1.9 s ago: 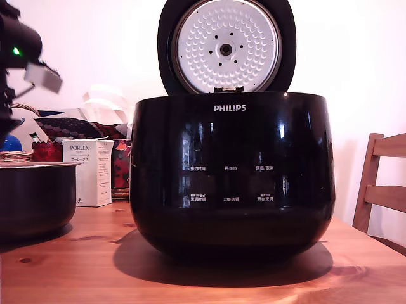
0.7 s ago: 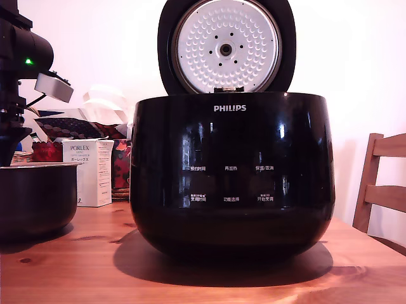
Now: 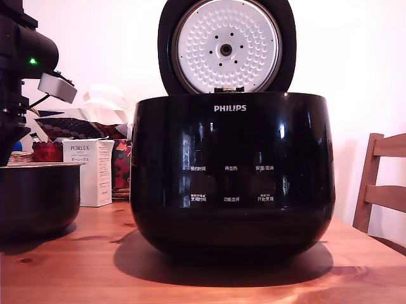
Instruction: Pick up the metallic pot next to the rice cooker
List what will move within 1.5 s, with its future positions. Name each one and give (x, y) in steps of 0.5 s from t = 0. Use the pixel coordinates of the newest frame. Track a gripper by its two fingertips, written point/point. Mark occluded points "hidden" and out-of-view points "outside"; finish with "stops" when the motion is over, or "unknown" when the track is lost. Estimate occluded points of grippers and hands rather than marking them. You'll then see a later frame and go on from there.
dark metallic pot: (37, 202) (37, 196) (36, 174) (39, 134)
black robot gripper: (3, 180)/(0, 181) (2, 169)/(0, 170) (0, 151)/(0, 152) outside

